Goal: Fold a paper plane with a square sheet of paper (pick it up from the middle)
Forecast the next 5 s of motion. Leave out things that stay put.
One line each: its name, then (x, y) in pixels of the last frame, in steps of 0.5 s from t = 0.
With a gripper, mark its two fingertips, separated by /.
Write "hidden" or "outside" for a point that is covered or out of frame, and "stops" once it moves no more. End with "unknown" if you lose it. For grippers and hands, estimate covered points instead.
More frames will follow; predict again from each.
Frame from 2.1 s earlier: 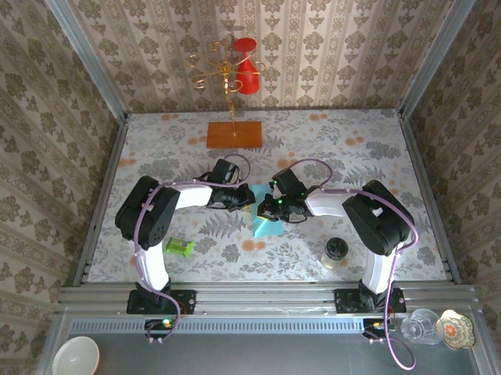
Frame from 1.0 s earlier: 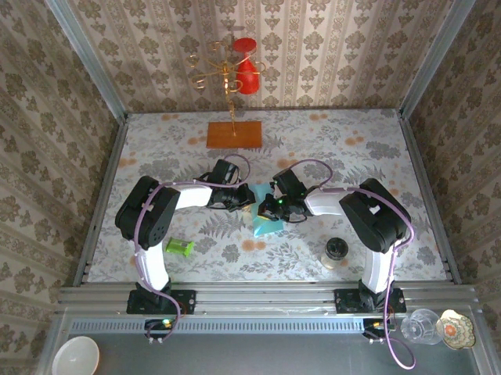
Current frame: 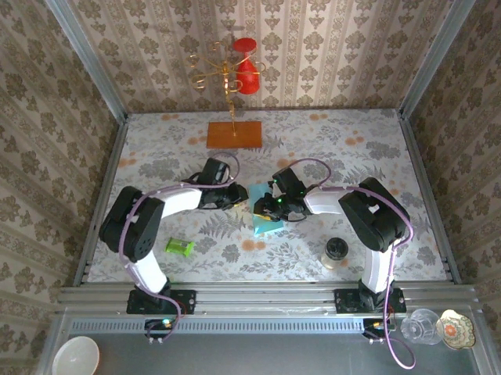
robot's left gripper: (242, 200)/(247, 198) (237, 202)/(240, 200) (253, 210)/(254, 210) (256, 210)/(257, 210) (254, 212)/(254, 212) (254, 212)/(254, 212) (258, 214)/(259, 214) (263, 227)/(264, 227) (263, 226)/(263, 226) (259, 232)/(259, 232) (245, 235)/(245, 235)
robot's right gripper: (256, 212)/(262, 214) (258, 213)/(261, 215) (261, 215)/(261, 215) (261, 215)/(261, 215) (263, 214)/(263, 215) stops

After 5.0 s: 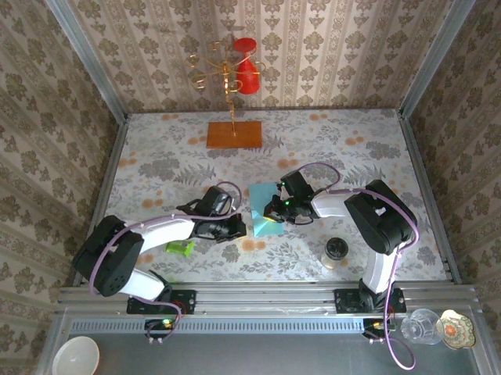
robot's left gripper: (246, 234)/(246, 233) (257, 225)/(258, 225) (256, 227)/(257, 227) (256, 227)/(256, 227) (255, 228)/(255, 228) (252, 230)/(252, 229) (249, 212)/(253, 210) (247, 206)/(251, 204) (255, 213)/(257, 213) (249, 216)/(251, 214) (249, 216)/(250, 215)
robot's right gripper: (266, 215)/(266, 215) (266, 215)/(266, 216) (266, 215)/(267, 216) (263, 222)/(263, 223) (267, 215)/(268, 215) (280, 199)/(281, 200) (277, 209)/(283, 212) (271, 216)/(276, 219) (270, 216)/(275, 219) (269, 215)/(274, 218) (266, 213)/(270, 216)

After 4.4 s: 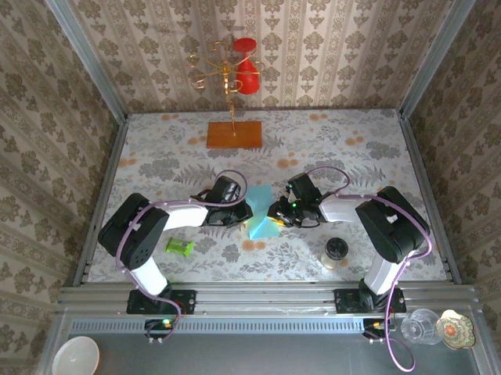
light blue paper sheet: (261, 212) (261, 211) (261, 211) (258, 207) (247, 188) (245, 180) (246, 176) (243, 185) (228, 179) (229, 184) (234, 193)
robot's left gripper: (249, 216)/(251, 214) (249, 216)/(250, 215) (248, 216)/(250, 215) (242, 216)/(247, 213) (219, 200)/(233, 187) (236, 194)/(244, 185) (240, 188)/(244, 183) (241, 192)/(242, 191) (226, 190)/(228, 190) (215, 193)/(216, 194) (239, 210)/(247, 213)
robot's right gripper: (269, 215)/(275, 219) (266, 212)/(271, 215) (262, 214)/(265, 216) (261, 213)/(261, 213) (251, 188)/(251, 189) (245, 179)/(245, 179) (248, 176)/(249, 176) (258, 174)/(263, 180) (287, 177)/(300, 184) (300, 182)/(314, 190) (307, 183)/(320, 192)

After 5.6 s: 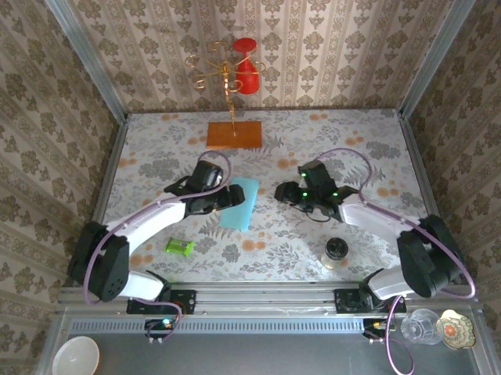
light blue paper sheet: (240, 203) (245, 205) (250, 207) stops
robot's left gripper: (222, 203)/(241, 197) (194, 214)/(215, 201) (197, 216)/(217, 203) (209, 220)/(230, 210) (222, 223)/(239, 215) (225, 227)/(238, 221) (231, 235)/(239, 231) (235, 236)/(241, 233) (237, 230)/(243, 226) (240, 222)/(243, 219) (240, 219)/(242, 218)
robot's right gripper: (278, 194)/(290, 199) (237, 208)/(249, 210) (238, 215)/(249, 216) (252, 212)/(263, 213) stops

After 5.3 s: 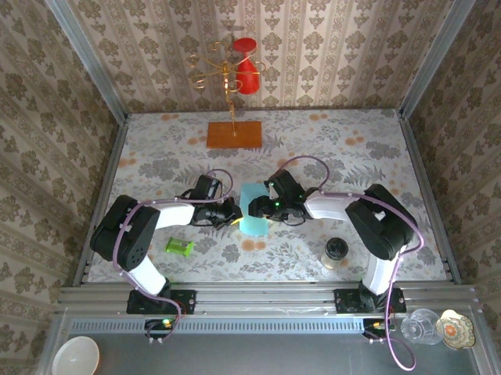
light blue paper sheet: (254, 209) (253, 206) (252, 202) (251, 200) (247, 202) (244, 205) (244, 209) (243, 213) (245, 214) stops
robot's left gripper: (242, 217)/(243, 217) (242, 212)/(242, 211) (242, 209)/(243, 209) (242, 209)/(243, 209) (241, 208)/(243, 207) (221, 203)/(227, 197) (236, 202)/(241, 199) (241, 207)/(242, 206) stops
robot's right gripper: (251, 211)/(264, 213) (249, 217)/(265, 208) (243, 233)/(255, 217) (246, 223)/(252, 215) (248, 220)/(249, 219) (248, 226)/(248, 226) (245, 233)/(245, 233) (247, 231)/(247, 230) (251, 225)/(252, 225) (257, 225)/(257, 225) (256, 223)/(256, 223)

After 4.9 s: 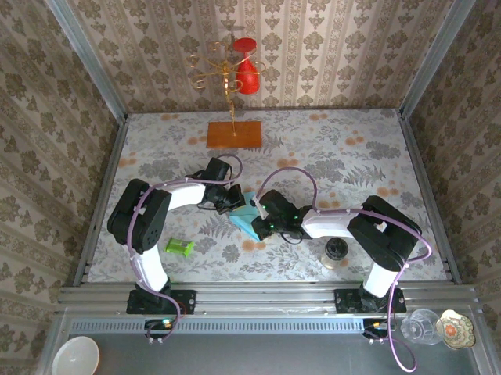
robot's left gripper: (244, 205)/(244, 205) (238, 200)/(240, 199) (238, 202)/(239, 201) (239, 202)/(240, 201) (239, 202)/(240, 201) (239, 201)/(240, 201) (229, 202)/(231, 201) (240, 218)/(242, 217) stops

